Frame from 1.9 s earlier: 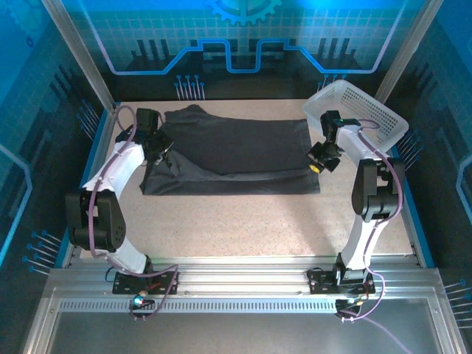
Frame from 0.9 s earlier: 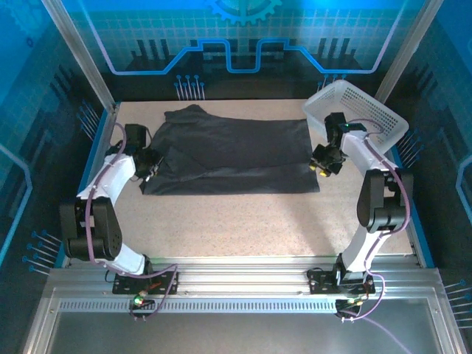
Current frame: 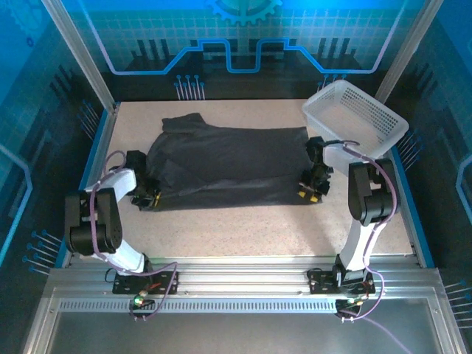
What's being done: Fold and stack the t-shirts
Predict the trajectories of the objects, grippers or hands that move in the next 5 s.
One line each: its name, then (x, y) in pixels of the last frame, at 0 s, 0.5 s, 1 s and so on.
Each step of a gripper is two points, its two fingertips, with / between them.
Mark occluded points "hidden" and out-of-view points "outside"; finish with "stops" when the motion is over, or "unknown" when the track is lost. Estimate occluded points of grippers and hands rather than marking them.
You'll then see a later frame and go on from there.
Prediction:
dark grey t-shirt: (229, 167) (224, 187) stops
robot's left gripper: (155, 202)/(156, 199) (145, 228)/(147, 225) (150, 214)/(155, 201) (171, 220)/(173, 210) (177, 197)/(177, 197) (172, 219)/(177, 206) (172, 218)/(174, 208) (173, 208)/(173, 208) (192, 181)/(192, 181) (198, 182)/(199, 182) (200, 177)/(211, 173)
robot's right gripper: (304, 197)/(311, 200) (301, 221)/(309, 224) (283, 196)/(298, 202) (262, 181)/(275, 186) (263, 181)/(275, 186) (260, 180)/(272, 186) stops

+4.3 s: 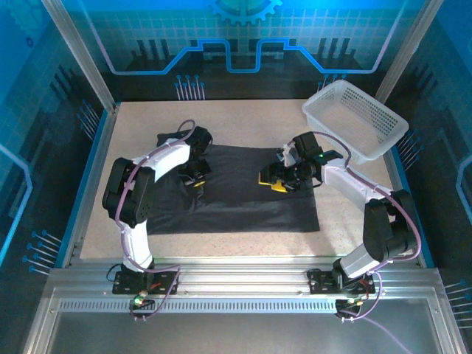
dark grey t-shirt: (223, 189) (223, 189) (223, 189) (223, 189) (223, 189) (223, 189) (223, 189) (219, 192) (215, 197) stops
robot's left gripper: (198, 184)/(198, 184) (201, 177)/(204, 176) (196, 176)/(202, 173) (192, 187)/(194, 186) (205, 189)/(208, 188) (215, 191)/(217, 190) (183, 181)/(185, 179) (174, 206)/(175, 205) (157, 210)/(161, 204) (135, 152)/(141, 143) (143, 152)/(149, 145)
robot's right gripper: (260, 182)/(272, 187) (259, 183)/(271, 189) (260, 183)/(272, 189) (262, 185)/(273, 190) (263, 188)/(274, 192) (264, 187)/(275, 192) (285, 195)/(293, 199) (285, 207)/(294, 210) (277, 213)/(289, 216) (271, 159)/(283, 163) (269, 158)/(281, 163)

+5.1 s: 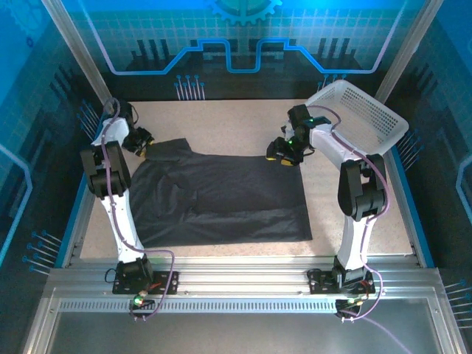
dark grey t-shirt: (214, 198) (214, 197) (214, 197) (214, 197) (214, 197) (213, 205) (213, 211) (213, 213) (213, 214) (213, 214) (215, 208)
robot's left gripper: (144, 152)/(150, 145) (157, 136)/(157, 136) (167, 128)/(167, 128) (165, 128)/(166, 128) (160, 132)/(160, 132) (144, 170)/(145, 170) (136, 213)/(136, 213) (132, 223)/(133, 222) (134, 227)/(134, 227) (138, 204)/(141, 198) (160, 194)/(163, 191)
robot's right gripper: (269, 159)/(281, 163) (279, 157)/(291, 160) (292, 155)/(302, 157) (292, 156)/(298, 157) (293, 155)/(294, 155) (298, 169)/(299, 169) (305, 192)/(305, 192) (307, 195)/(307, 195) (306, 201)/(312, 203) (298, 185)/(299, 186) (293, 186)/(295, 187)

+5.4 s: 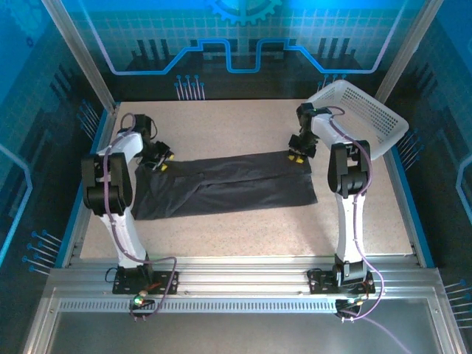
robot's left gripper: (166, 166)/(171, 160) (174, 169)/(180, 164) (175, 182)/(183, 177) (179, 179)/(179, 179) (195, 192)/(195, 192) (204, 205)/(209, 201) (194, 196)/(199, 191) (200, 203)/(203, 200) (205, 213)/(209, 209) (150, 197)/(156, 190) (154, 196)/(158, 193)
robot's right gripper: (292, 159)/(296, 161) (271, 154)/(281, 157) (270, 160)/(280, 164) (261, 158)/(271, 161) (262, 159)/(271, 163) (263, 164)/(272, 167) (262, 164)/(271, 167) (260, 165)/(270, 168) (259, 165)/(268, 168) (236, 176)/(245, 178) (235, 175)/(244, 177)

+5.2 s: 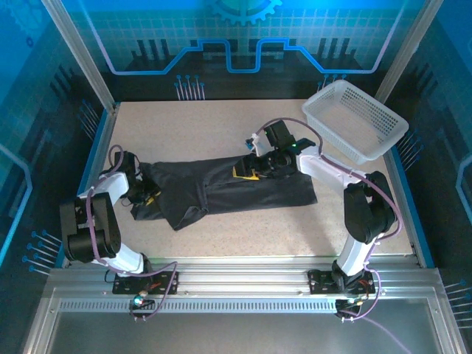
robot's left gripper: (152, 198)/(158, 193) (154, 197)/(157, 195) (154, 191)/(154, 191) (148, 171)/(148, 171) (141, 174)/(149, 168) (179, 216)/(186, 206) (189, 205)/(192, 201) (197, 199)/(197, 199) (191, 202)/(198, 193) (158, 182)/(159, 178) (155, 173)/(158, 167)
robot's right gripper: (234, 175)/(243, 177) (234, 174)/(243, 176) (234, 174)/(243, 176) (236, 173)/(245, 175) (238, 176)/(247, 178) (239, 177)/(248, 179) (239, 177)/(248, 179) (240, 177)/(249, 179) (244, 176)/(252, 178) (265, 168)/(268, 169) (289, 166)/(291, 167)

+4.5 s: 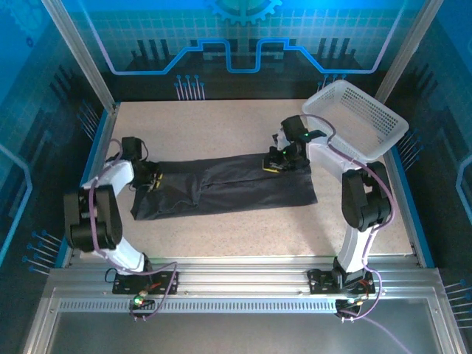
dark grey t-shirt: (223, 185) (223, 184) (224, 183) (232, 185) (244, 181) stops
robot's left gripper: (158, 182)/(160, 178) (155, 173)/(158, 168) (183, 183)/(184, 181) (203, 161)/(206, 157) (227, 148)/(233, 142) (195, 152)/(199, 148) (211, 150)/(217, 144) (201, 149)/(206, 145) (198, 155)/(206, 149) (200, 150)/(206, 144) (205, 151)/(209, 147)
robot's right gripper: (264, 168)/(267, 169) (288, 166)/(291, 167) (294, 172)/(298, 172) (294, 206)/(300, 206) (283, 224)/(290, 226) (280, 219)/(286, 222) (282, 206)/(288, 208) stops

